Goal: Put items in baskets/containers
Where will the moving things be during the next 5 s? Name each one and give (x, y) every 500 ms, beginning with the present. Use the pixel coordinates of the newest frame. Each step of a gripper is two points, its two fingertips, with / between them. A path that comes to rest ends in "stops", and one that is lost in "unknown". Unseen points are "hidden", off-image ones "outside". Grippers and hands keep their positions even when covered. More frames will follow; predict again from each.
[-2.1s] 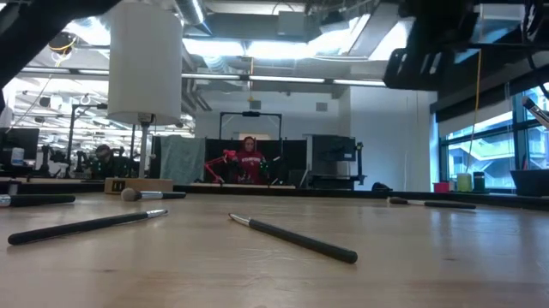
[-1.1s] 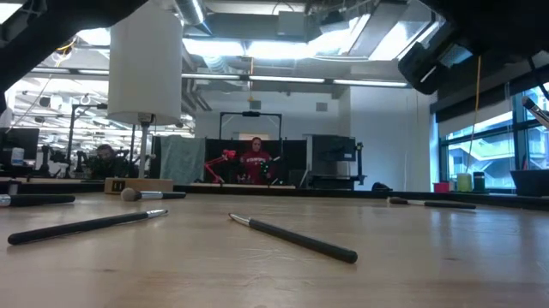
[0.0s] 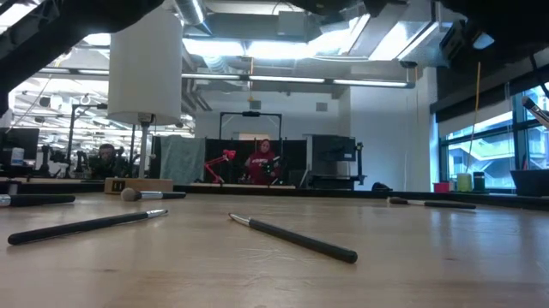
small makeup brush with silver ferrule: (540, 115) (540, 115) (540, 126) (533, 130) stops
robot's left gripper: outside outside outside outside outside (461, 65)/(461, 74) (384, 132)/(386, 132) (362, 109)/(366, 108) (341, 56)/(343, 56) (297, 116)/(298, 117) (281, 79)/(281, 79)
robot's right gripper: outside outside outside outside outside outside outside outside (434, 59)/(437, 63) (425, 115)/(430, 116) (399, 138)/(404, 140)

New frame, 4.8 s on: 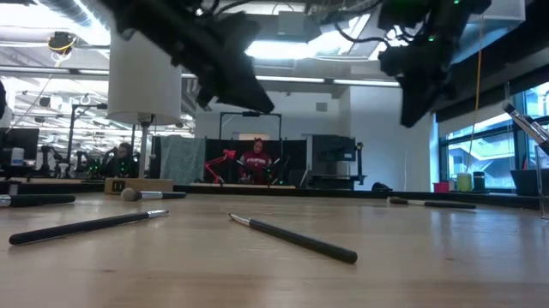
tapered brown-bristled makeup brush: (431, 204) (431, 204) (431, 204) (422, 193) (427, 145) (448, 61) hidden hidden hidden hidden hidden
robot's left gripper: (272, 111)/(273, 111) (278, 75)/(278, 74) (270, 82)/(271, 82) (265, 94)/(266, 93) (257, 106)/(257, 106) (256, 107)/(256, 106) (255, 107)/(256, 107) (248, 114)/(249, 114) (258, 100)/(259, 100) (258, 100)/(259, 100) (261, 96)/(262, 95)
robot's right gripper: (405, 125)/(408, 127) (410, 172)/(417, 172) (418, 207)/(424, 205) (423, 214)/(424, 214) (396, 147)/(397, 147) (444, 46)/(444, 47) (510, 10)/(508, 13) outside outside outside outside

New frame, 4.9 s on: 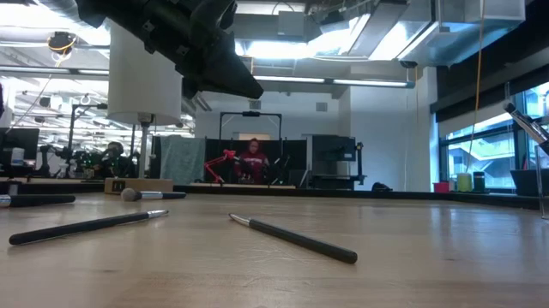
angled makeup brush: (293, 238) (293, 238) (293, 238) (293, 238) (293, 238) (347, 222) (378, 216) (378, 216) (381, 215) stops
robot's left gripper: (261, 96)/(262, 96) (252, 100)/(252, 99) (210, 97)/(211, 97) (184, 114)/(185, 114) stops
robot's right gripper: outside outside (389, 40)/(392, 51) (262, 119)/(270, 125) (243, 182)/(253, 183) (241, 220)/(252, 219) (291, 214)/(292, 210) (369, 189)/(356, 187) (382, 237)/(369, 232) (383, 267)/(379, 264) (355, 110)/(355, 110)

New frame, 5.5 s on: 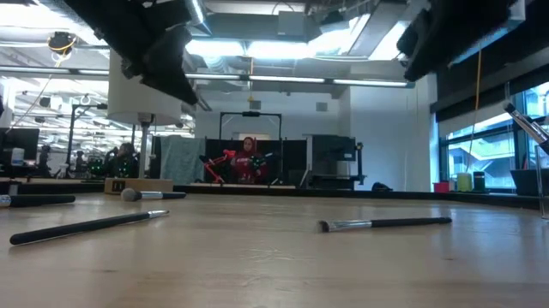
angled makeup brush: (384, 223) (392, 224) (400, 224) (407, 225) (410, 225) (429, 205) (437, 226) (434, 225) (442, 226) (453, 202) (458, 248)
robot's left gripper: (196, 103)/(196, 103) (206, 96)/(206, 96) (206, 98)/(207, 98) (206, 98)/(207, 98) (206, 98)/(207, 98) (205, 99)/(206, 99) (215, 90)/(216, 90) (215, 91)/(215, 91) (213, 93)/(213, 93) (213, 93)/(214, 93) (209, 98)/(210, 98)
robot's right gripper: (407, 77)/(405, 79) (409, 194)/(386, 188) (372, 238)/(356, 230) (381, 271)/(380, 271) (372, 228)/(370, 227) (403, 92)/(403, 92) (444, 157)/(435, 157) (422, 224)/(406, 221) (442, 276)/(438, 275) (422, 235)/(420, 234) (444, 48)/(443, 49)

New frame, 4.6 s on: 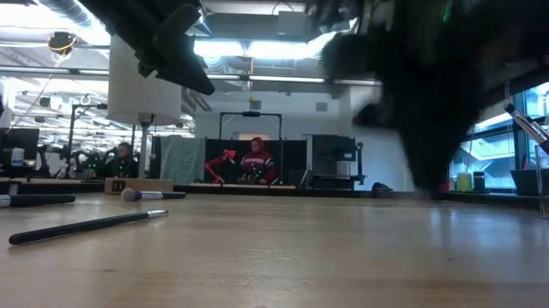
angled makeup brush: (455, 196) (458, 261) hidden hidden hidden hidden hidden hidden hidden hidden (523, 287)
robot's right gripper: (422, 192)/(421, 192) (448, 50)/(447, 51) outside outside outside (515, 77)/(503, 80) outside/(457, 206) outside outside outside outside

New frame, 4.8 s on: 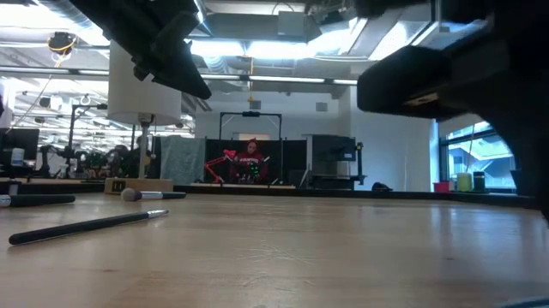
angled makeup brush: (534, 304) (508, 263) (486, 211) (508, 7) hidden hidden hidden hidden hidden hidden hidden
round powder brush: (153, 195) (153, 195) (153, 195) (153, 195) (153, 195) (153, 195) (153, 195) (153, 195) (153, 195) (160, 196) (240, 143)
robot's left gripper: (209, 98)/(210, 97) (209, 99)/(210, 99) (208, 100)/(208, 100) (206, 103)/(207, 102) (206, 103)/(207, 102) (207, 101)/(208, 101) (200, 118)/(200, 118) (165, 160)/(167, 160) (148, 189)/(157, 192) (151, 200)/(152, 201) (223, 153)/(223, 154)
robot's right gripper: outside outside (415, 201)/(412, 198) outside outside outside outside (520, 12)/(515, 21) (516, 17)/(511, 26) (527, 19)/(520, 27) outside/(525, 9)

